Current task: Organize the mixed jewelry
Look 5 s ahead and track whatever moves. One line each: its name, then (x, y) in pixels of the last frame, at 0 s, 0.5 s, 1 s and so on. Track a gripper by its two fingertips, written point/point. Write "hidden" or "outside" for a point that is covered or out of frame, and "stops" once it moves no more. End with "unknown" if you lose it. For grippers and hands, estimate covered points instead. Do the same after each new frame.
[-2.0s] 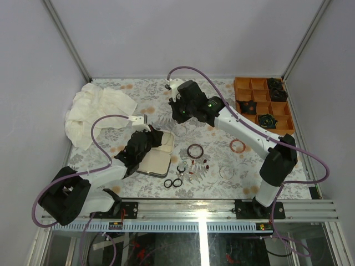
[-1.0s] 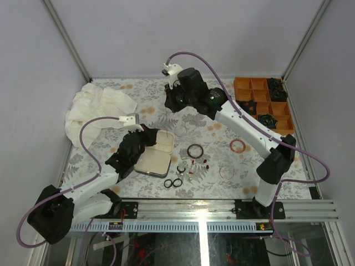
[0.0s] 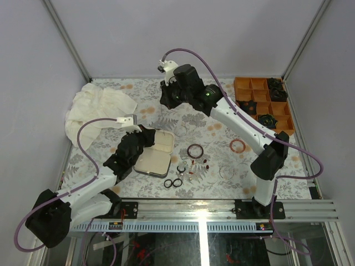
robot's left gripper: (154, 130)/(155, 130) (154, 131)/(154, 131) (154, 131)/(154, 131) (153, 131)/(154, 131) (153, 131)/(154, 131) (154, 131)/(154, 131) (153, 131)/(154, 131) (153, 131)/(153, 131) (152, 131)/(153, 131) (151, 129)/(159, 128) (161, 128)/(163, 128)

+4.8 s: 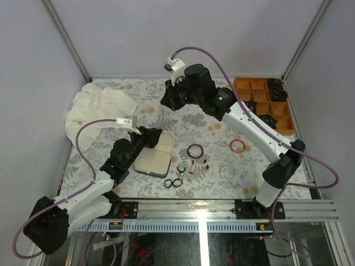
thin silver chain necklace: (163, 117) (163, 118) (163, 118) (163, 118) (163, 118) (163, 119) (168, 121) (170, 124) stops
robot's left gripper: (159, 129)/(161, 129) (162, 126)/(164, 127) (164, 123)/(165, 123) (164, 122)/(167, 123) (166, 122)/(166, 122) (163, 120)/(163, 120) (162, 122)/(170, 127) (170, 127)/(173, 130) (174, 128)/(175, 129) stops
robot's right gripper: (161, 102)/(161, 102) (162, 100)/(162, 100) (162, 103)/(162, 103) (162, 103)/(162, 103) (162, 103)/(162, 103) (163, 104)/(163, 104) (167, 105)/(167, 105) (170, 109)/(170, 109) (170, 110)/(170, 110) (170, 110)/(170, 110) (173, 107)/(173, 107)

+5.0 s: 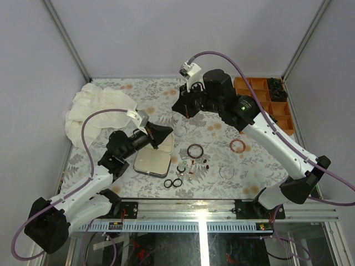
thin silver chain necklace: (172, 124) (173, 127) (173, 130) (175, 132) (177, 134) (178, 134) (179, 134) (179, 133) (178, 133) (177, 132) (174, 132)
robot's left gripper: (173, 128)/(173, 128) (172, 129)/(172, 129) (174, 130)/(174, 130) (175, 131)/(178, 133) (177, 132)/(178, 134) (178, 131)/(178, 132) (179, 131)/(179, 131) (179, 129)/(180, 131) (180, 130)/(180, 130) (178, 130)/(178, 130) (173, 129)/(173, 129)
robot's right gripper: (173, 107)/(173, 107) (173, 109)/(173, 109) (173, 115)/(173, 115) (176, 118)/(176, 118) (177, 119)/(177, 119) stops

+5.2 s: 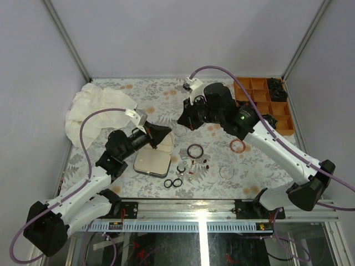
thin silver chain necklace: (174, 132) (171, 131) (168, 129) (166, 128) (166, 128) (169, 129) stops
robot's left gripper: (172, 128)/(172, 128) (167, 126)/(167, 126) (166, 124)/(166, 124) (164, 122)/(164, 122) (164, 123)/(165, 123) (166, 124)/(168, 126) (168, 127)/(170, 128) (172, 130)/(173, 131) stops
robot's right gripper: (178, 121)/(178, 121) (177, 122)/(177, 122) (174, 123)/(174, 123) (171, 121)/(171, 121) (169, 118)/(169, 118) (171, 118)/(171, 118) stops

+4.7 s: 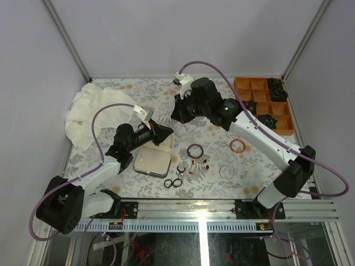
robot's left gripper: (173, 129)/(174, 129) (174, 129)/(174, 129) (171, 127)/(171, 127) (167, 127)/(167, 127) (162, 125)/(162, 125) (158, 120)/(158, 120) (157, 118)/(157, 118) (157, 119)/(162, 121) (159, 133)/(164, 136) (168, 135)/(173, 137) (173, 133)/(173, 133)

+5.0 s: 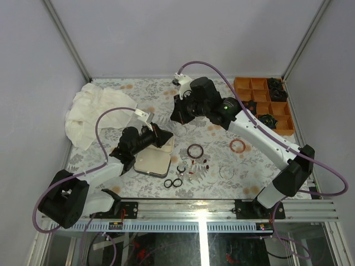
thin silver chain necklace: (171, 132) (169, 131) (167, 130) (161, 129) (162, 135) stops
robot's left gripper: (173, 133)/(173, 133) (172, 131)/(172, 131) (167, 130)/(167, 130) (157, 126)/(157, 126) (158, 128)/(158, 128) (159, 131)/(159, 131) stops
robot's right gripper: (171, 118)/(171, 118) (171, 118)/(171, 118) (171, 118)/(171, 118) (170, 118)/(170, 118) (170, 129)/(170, 129) (169, 133)/(169, 133) (171, 131)/(171, 131) (172, 129)/(172, 129) (173, 125)/(173, 125) (172, 123)/(172, 123) (171, 121)/(171, 121)

